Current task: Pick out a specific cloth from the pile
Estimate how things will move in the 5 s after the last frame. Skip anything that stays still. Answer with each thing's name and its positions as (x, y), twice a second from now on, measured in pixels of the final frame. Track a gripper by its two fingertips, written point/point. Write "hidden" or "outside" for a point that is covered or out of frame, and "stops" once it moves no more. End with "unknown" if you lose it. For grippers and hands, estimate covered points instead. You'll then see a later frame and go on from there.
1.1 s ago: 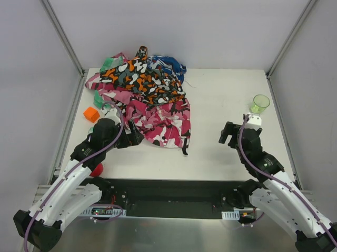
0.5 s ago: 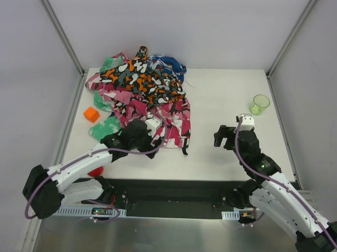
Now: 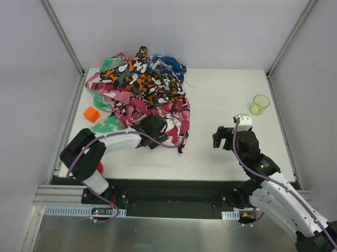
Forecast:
black cloth: hidden hidden hidden hidden (140, 88) (141, 90) (141, 90) (140, 90) (142, 93) (160, 106) (202, 123)
pink camouflage cloth: (146, 109) (140, 101) (134, 90) (132, 76) (131, 75) (129, 72) (129, 72) (129, 72) (130, 74) (132, 78) (135, 81)
orange and black camouflage cloth: (144, 81) (141, 76) (134, 65) (130, 54) (136, 53) (137, 54) (137, 54) (137, 54) (138, 55) (141, 58) (143, 61)
green and white cloth: (107, 106) (106, 104) (105, 105) (110, 104) (114, 110) (115, 112) (115, 112) (115, 112) (115, 113) (115, 117) (116, 122)
left gripper: (167, 138)/(161, 128) (150, 96)/(140, 103) (144, 72)/(133, 80) (134, 51)/(126, 62) (128, 58)/(124, 68) (120, 56)/(117, 69) (120, 56)/(117, 69) (120, 56)/(117, 69) (121, 56)/(118, 69) (124, 60)/(120, 72) (127, 65)/(122, 76)
right gripper: (215, 147)/(225, 150) (215, 147)/(225, 150) (214, 147)/(224, 149) (210, 146)/(220, 147) (202, 139)/(212, 140) (179, 121)/(190, 124) (147, 97)/(154, 102) (140, 90)/(145, 95) (145, 97)/(147, 100) (168, 111)/(170, 113) (207, 117)/(210, 120)

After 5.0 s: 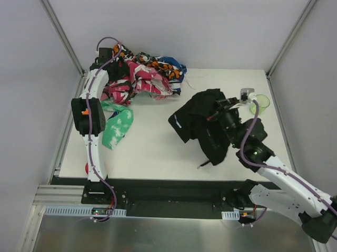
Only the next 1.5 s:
black cloth: (203, 123) (210, 122) (209, 125) (208, 129)
pink camouflage cloth: (135, 81) (139, 96) (143, 104) (142, 105)
orange and black camouflage cloth: (143, 61) (141, 69) stops
left gripper: (127, 65)/(122, 76) (142, 92)/(138, 102) (140, 113)/(141, 126) (134, 115)/(138, 131)
right gripper: (209, 118)/(211, 120) (218, 124)/(221, 127) (217, 131)/(222, 137) (215, 138)/(223, 146)

